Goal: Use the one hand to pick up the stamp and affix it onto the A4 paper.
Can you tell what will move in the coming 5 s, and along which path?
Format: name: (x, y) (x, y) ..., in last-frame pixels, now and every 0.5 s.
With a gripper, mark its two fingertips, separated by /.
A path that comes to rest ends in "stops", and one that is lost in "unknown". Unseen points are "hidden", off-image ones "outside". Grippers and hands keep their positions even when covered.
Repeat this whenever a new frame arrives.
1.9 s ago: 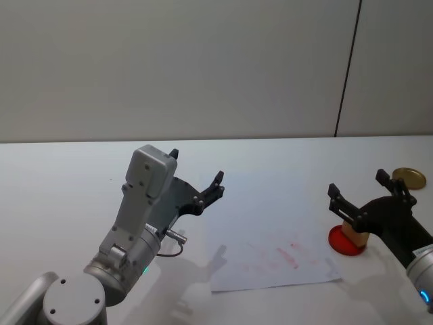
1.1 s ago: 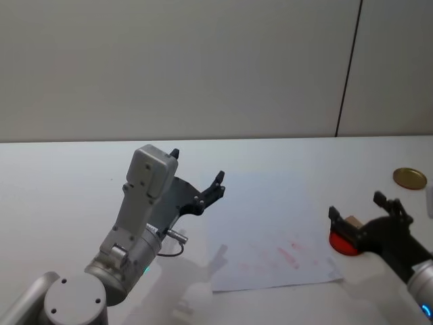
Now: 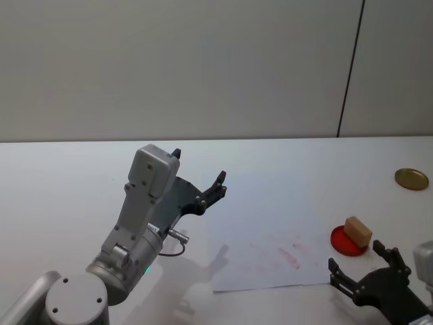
wooden block stamp: (357, 232) (357, 232) (357, 232) (357, 232) (357, 232) (357, 232) (357, 232) (354, 233) (350, 222) (328, 210) (308, 217)
robot's right gripper: (329, 264)/(371, 246) (335, 271)/(379, 254) (345, 270)/(389, 256) (344, 261)/(388, 249) (345, 243)/(386, 232) (336, 237)/(375, 224) (330, 234)/(362, 222) (337, 232)/(352, 226) (337, 218)/(346, 214) (315, 202)/(323, 197) (291, 215)/(300, 210)

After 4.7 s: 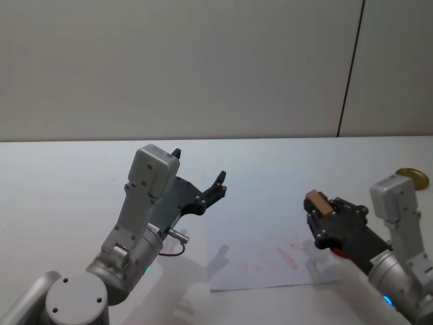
wooden block stamp: (319, 206) (301, 224) (284, 242) (273, 254) (270, 257) (276, 250) (291, 232) (311, 222) (337, 222) (349, 225) (351, 229)
robot's right gripper: (304, 205)/(313, 200) (283, 223)/(292, 219) (267, 244)/(275, 239) (261, 256)/(269, 251) (260, 259)/(268, 254) (261, 256)/(269, 251) (272, 226)/(281, 221) (298, 219)/(307, 215) (325, 219)/(334, 215) (337, 223)/(346, 219) (339, 226)/(347, 223)

